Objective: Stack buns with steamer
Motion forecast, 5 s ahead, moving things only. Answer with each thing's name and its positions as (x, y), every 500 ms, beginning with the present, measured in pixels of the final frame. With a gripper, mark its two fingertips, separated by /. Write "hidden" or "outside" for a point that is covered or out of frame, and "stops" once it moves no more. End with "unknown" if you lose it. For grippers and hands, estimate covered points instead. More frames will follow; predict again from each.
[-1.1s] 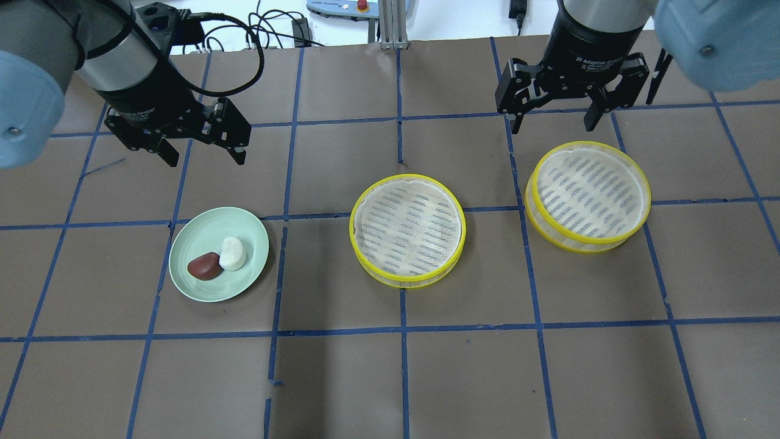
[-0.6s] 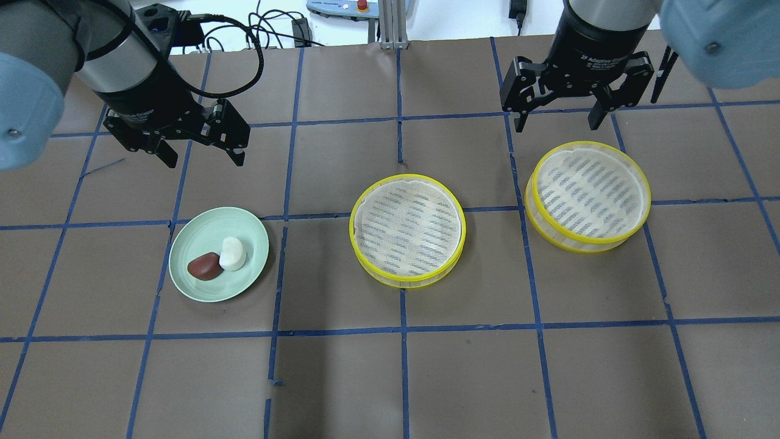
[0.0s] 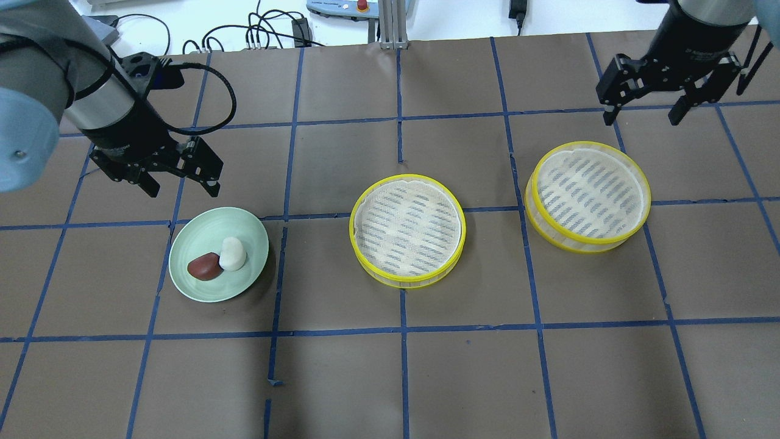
white bun: (233, 254) (233, 254) (233, 254) hidden hidden hidden hidden (375, 232) stops
yellow-rimmed steamer tray: (587, 196) (587, 196) (587, 196) (592, 190) (598, 181) (601, 175) (597, 174) (594, 173) (557, 179) (496, 191) (434, 204)
robot's left gripper: (162, 192)/(217, 192) (188, 233)/(234, 234) (207, 251)/(247, 252) (217, 258)/(252, 259) (226, 260)/(237, 260) (232, 233)/(234, 233) (332, 211)/(334, 210) (380, 213)/(391, 209) (351, 203)/(396, 193) (248, 190)/(291, 197) (193, 221)/(233, 229)
robot's right gripper: (607, 121)/(669, 120) (626, 164)/(670, 163) (623, 180)/(655, 179) (637, 183)/(642, 183) (643, 179)/(647, 179) (669, 163)/(674, 163) (670, 164)/(675, 164) (665, 165)/(670, 165) (606, 165)/(611, 165) (517, 175)/(522, 175) (482, 196)/(487, 196)

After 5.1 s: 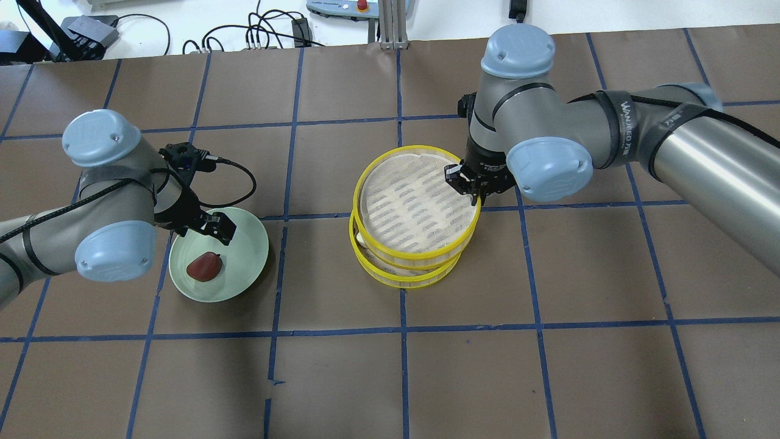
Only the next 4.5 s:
brown bun: (205, 266) (205, 266) (205, 266) (200, 249) (247, 218) (294, 204) (338, 198) (381, 191) stops
robot's left gripper: (188, 231)/(228, 239) (190, 251)/(228, 257) (202, 262)/(224, 266) (201, 246)/(205, 246) (230, 214)/(234, 214) (351, 182)/(355, 180) (390, 182)/(410, 175) (371, 176)/(412, 164) (269, 146)/(316, 142) (151, 150)/(211, 142)
robot's right gripper: (475, 200)/(480, 200) (466, 206)/(470, 205) (464, 212)/(469, 212) (460, 200)/(495, 198) (493, 146)/(555, 149) (515, 149)/(584, 153) stops

